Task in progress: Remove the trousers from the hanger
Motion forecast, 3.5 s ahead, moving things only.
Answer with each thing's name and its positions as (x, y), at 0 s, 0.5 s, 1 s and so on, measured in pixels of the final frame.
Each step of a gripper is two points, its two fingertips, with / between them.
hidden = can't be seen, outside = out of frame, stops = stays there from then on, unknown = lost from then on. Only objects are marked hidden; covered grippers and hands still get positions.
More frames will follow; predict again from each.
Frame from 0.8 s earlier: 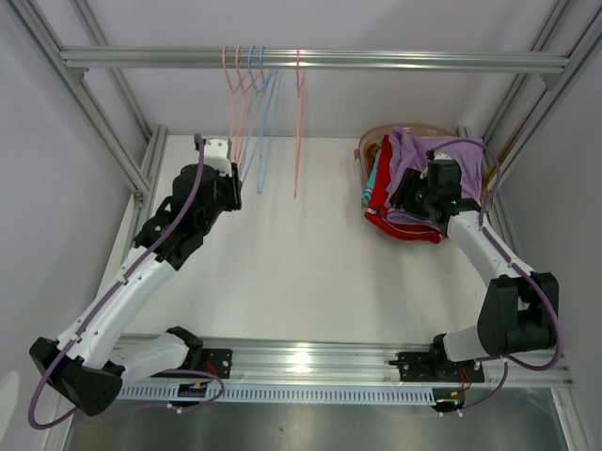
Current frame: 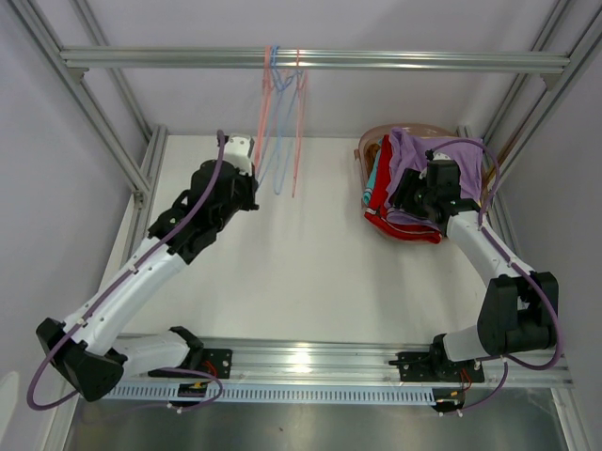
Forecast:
pink wire hanger: (262, 120) (284, 120) stops
pink wire hanger: (265, 120) (289, 120) stops
blue wire hanger: (275, 119) (297, 120) stops
blue wire hanger: (284, 120) (303, 120) stops
robot's left gripper: (256, 183)/(256, 183) (276, 183)/(277, 184) (273, 186)/(283, 189) (241, 185)/(266, 191) (212, 172)/(248, 178) (158, 188)/(196, 182) (158, 188)/(196, 181) (168, 187)/(206, 181)
robot's right gripper: (390, 200)/(407, 205) (390, 200)/(407, 205) (390, 200)/(407, 205) (391, 199)/(410, 204) (397, 171)/(425, 178) (397, 157)/(437, 162) (400, 198)/(440, 200) (426, 188)/(468, 198)

